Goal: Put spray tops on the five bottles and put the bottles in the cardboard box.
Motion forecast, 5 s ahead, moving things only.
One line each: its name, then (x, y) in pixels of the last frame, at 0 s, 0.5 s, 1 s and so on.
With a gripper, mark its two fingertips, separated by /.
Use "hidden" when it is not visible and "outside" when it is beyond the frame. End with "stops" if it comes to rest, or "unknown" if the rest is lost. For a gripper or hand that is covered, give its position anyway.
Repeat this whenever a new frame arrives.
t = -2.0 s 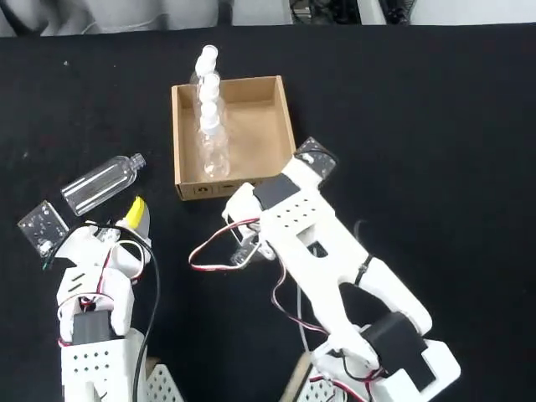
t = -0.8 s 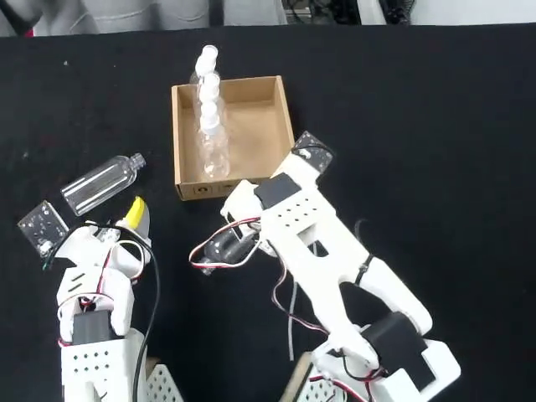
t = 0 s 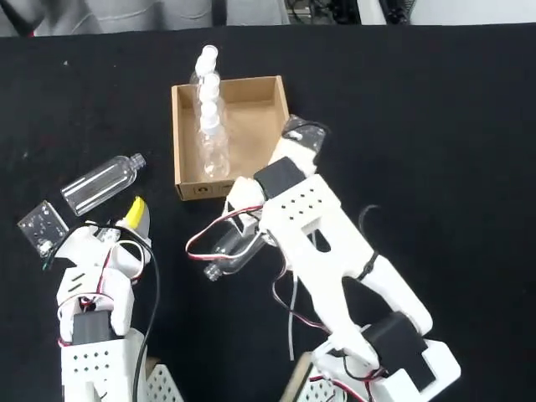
clear plastic bottle: (240, 246) (240, 246) (240, 246) (240, 246) (240, 246) (240, 246) (240, 247) (238, 250) (237, 252) (235, 255) (235, 257)
left gripper: (139, 198)/(134, 203) (139, 198)/(134, 203) (139, 198)/(134, 203) (139, 198)/(134, 203) (136, 196)/(129, 203) (121, 191)/(104, 207) (113, 190)/(90, 211) stops
right gripper: (246, 220)/(272, 234) (240, 227)/(267, 231) (234, 235)/(262, 228) (235, 246)/(256, 227) (238, 257)/(250, 228) (241, 265)/(243, 231) (242, 269)/(240, 233) (241, 270)/(240, 235) (240, 271)/(240, 237) (239, 272)/(241, 238) (238, 274)/(242, 241)

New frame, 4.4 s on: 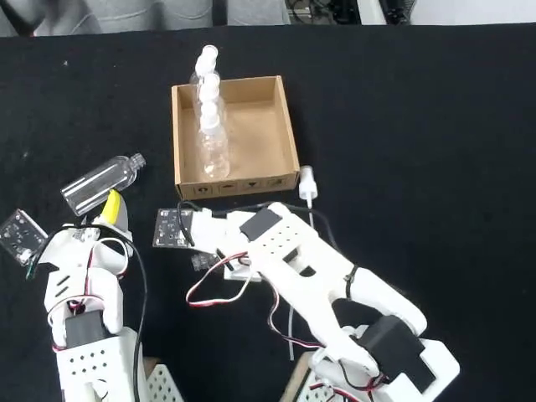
clear plastic bottle: (235, 255) (235, 257) (234, 259) (234, 260) hidden hidden hidden hidden hidden (232, 253) (241, 245)
right gripper: (240, 271)/(240, 238) (238, 273)/(242, 240) (236, 275)/(243, 243) (234, 276)/(243, 245) (234, 271)/(242, 240) (230, 265)/(238, 234) (227, 261)/(236, 230) (227, 261)/(236, 230) (227, 264)/(237, 234) (223, 265)/(238, 235) (226, 255)/(246, 227)

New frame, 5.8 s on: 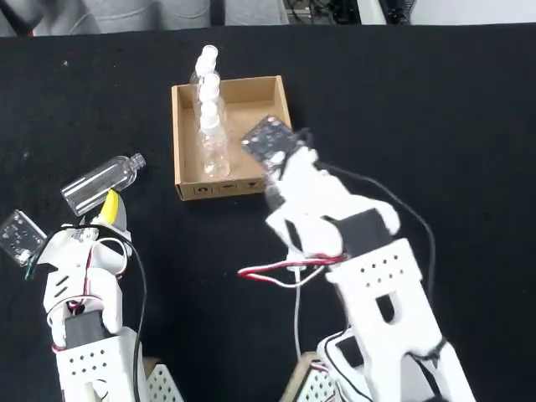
clear plastic bottle: (293, 205) (335, 188) (351, 181) (367, 177) (368, 178) (376, 177) (377, 177) (378, 176) (378, 176) (378, 176) (383, 176)
left gripper: (111, 190)/(88, 211) (111, 190)/(88, 211) (111, 190)/(88, 211) (111, 190)/(88, 211) (113, 190)/(89, 211) (131, 189)/(103, 208) (185, 193)/(146, 200) (232, 221)/(195, 214) (269, 239)/(234, 229) (291, 248)/(260, 241) (303, 254)/(276, 248)
right gripper: (275, 209)/(307, 191) (317, 184)/(352, 175) (331, 178)/(367, 173) (346, 175)/(383, 175) (347, 176)/(384, 176) (354, 175)/(391, 177) (355, 173)/(393, 177) (355, 173)/(393, 176) (355, 173)/(394, 176) (355, 173)/(394, 176) (363, 173)/(400, 177)

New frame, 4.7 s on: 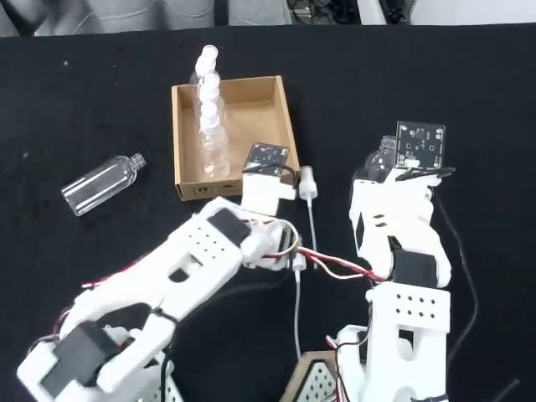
white spray top with tube: (296, 286) (290, 285) (277, 283) (263, 279) (249, 276) (244, 278) (245, 277) (245, 280) (235, 283) (234, 280) (229, 271)
left gripper: (297, 251)/(268, 245) (305, 256)/(278, 249) (304, 259)/(279, 251) (289, 255)/(266, 248) (271, 249)/(249, 242) (266, 249)/(244, 243) (265, 249)/(244, 243) (264, 252)/(244, 246) (254, 256)/(236, 250) (252, 238)/(234, 235) (250, 219)/(229, 219)

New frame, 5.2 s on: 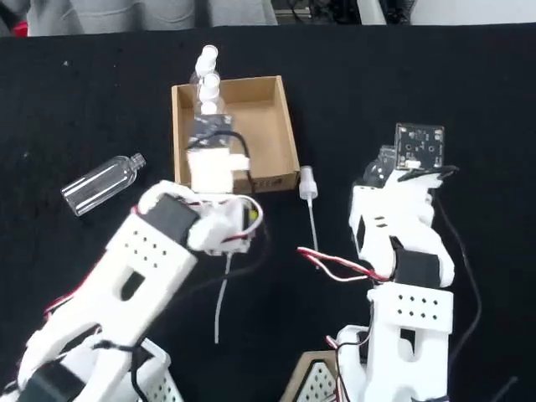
clear plastic bottle: (376, 183) (370, 181) (342, 183) (318, 189) (297, 199) (282, 206) (276, 209) (273, 210) (266, 213) (255, 218) (248, 222)
white spray top with tube: (227, 265) (223, 242) (214, 226) (200, 209) (182, 193) (165, 178) (139, 170) (132, 168) (128, 167) (133, 170) (137, 172)
left gripper: (250, 210)/(227, 212) (239, 200)/(216, 203) (221, 186)/(198, 192) (200, 169)/(178, 179) (169, 156)/(148, 172) (143, 148)/(130, 166) (106, 144)/(101, 162) (96, 144)/(94, 162) (91, 144)/(90, 163) (99, 146)/(96, 164) (104, 147)/(99, 165)
right gripper: (355, 180)/(394, 183) (346, 177)/(389, 179) (317, 184)/(362, 179) (294, 193)/(338, 183) (275, 204)/(317, 191) (259, 213)/(299, 195) (255, 218)/(291, 195) (253, 220)/(285, 192) (246, 223)/(274, 190) (233, 226)/(260, 194) (226, 229)/(251, 197)

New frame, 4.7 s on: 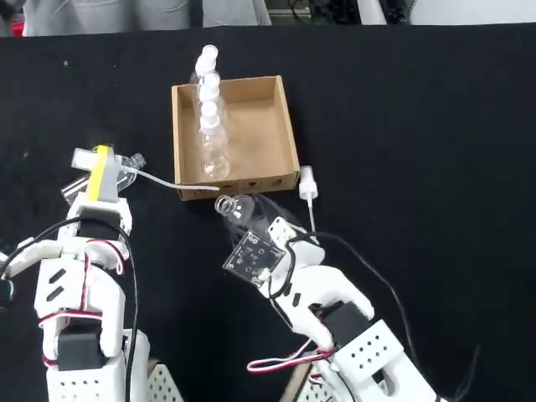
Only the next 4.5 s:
white spray top with tube: (137, 172) (137, 172) (135, 172) (133, 175) (132, 181) (134, 181) (144, 181) (165, 185) (188, 192) (198, 196)
left gripper: (103, 147)/(99, 165) (104, 147)/(100, 165) (102, 147)/(98, 165) (100, 150)/(95, 168) (97, 154)/(93, 173) (99, 153)/(95, 171) (112, 151)/(106, 169) (139, 154)/(128, 171) (170, 161)/(156, 177) (183, 164)/(164, 179)

